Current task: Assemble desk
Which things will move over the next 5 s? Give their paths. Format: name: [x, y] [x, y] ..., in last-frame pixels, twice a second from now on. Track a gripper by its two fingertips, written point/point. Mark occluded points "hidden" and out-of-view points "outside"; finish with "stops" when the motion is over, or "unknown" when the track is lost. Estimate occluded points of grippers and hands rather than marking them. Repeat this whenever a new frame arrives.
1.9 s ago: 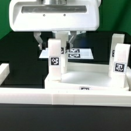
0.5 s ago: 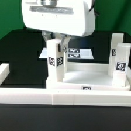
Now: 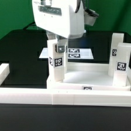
white desk leg: [56, 61] [57, 61] [57, 61] [57, 61] [56, 61] [55, 61] [54, 61] [53, 61] [53, 61] [53, 61] [54, 61]
white desk top with attached legs: [89, 74] [89, 74] [89, 74] [89, 74] [88, 74] [86, 74] [85, 75] [85, 75] [86, 75] stops
gripper: [54, 49]/[59, 51] [52, 47]/[62, 53] [48, 48]/[69, 52] [46, 49]/[71, 51] [44, 50]/[71, 50] [40, 50]/[66, 49] [47, 50]/[59, 50] [47, 50]/[59, 50] [48, 50]/[57, 51] [51, 50]/[57, 52] [48, 49]/[60, 54]

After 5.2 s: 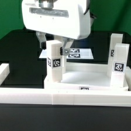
gripper: [45, 49]/[63, 54] [42, 50]/[65, 53] [40, 51]/[67, 52] [42, 51]/[68, 51] [44, 52]/[62, 51] [47, 51]/[59, 52] [48, 51]/[59, 52] [49, 51]/[58, 53] [51, 51]/[56, 53] [49, 50]/[61, 55] [44, 51]/[66, 55]

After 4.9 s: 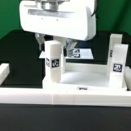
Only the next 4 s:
gripper: [45, 51]/[66, 55] [42, 52]/[68, 54] [41, 52]/[67, 53] [40, 53]/[64, 52] [47, 53]/[58, 52] [47, 52]/[59, 53] [48, 51]/[59, 53] [48, 51]/[58, 53] [56, 39]/[78, 43]

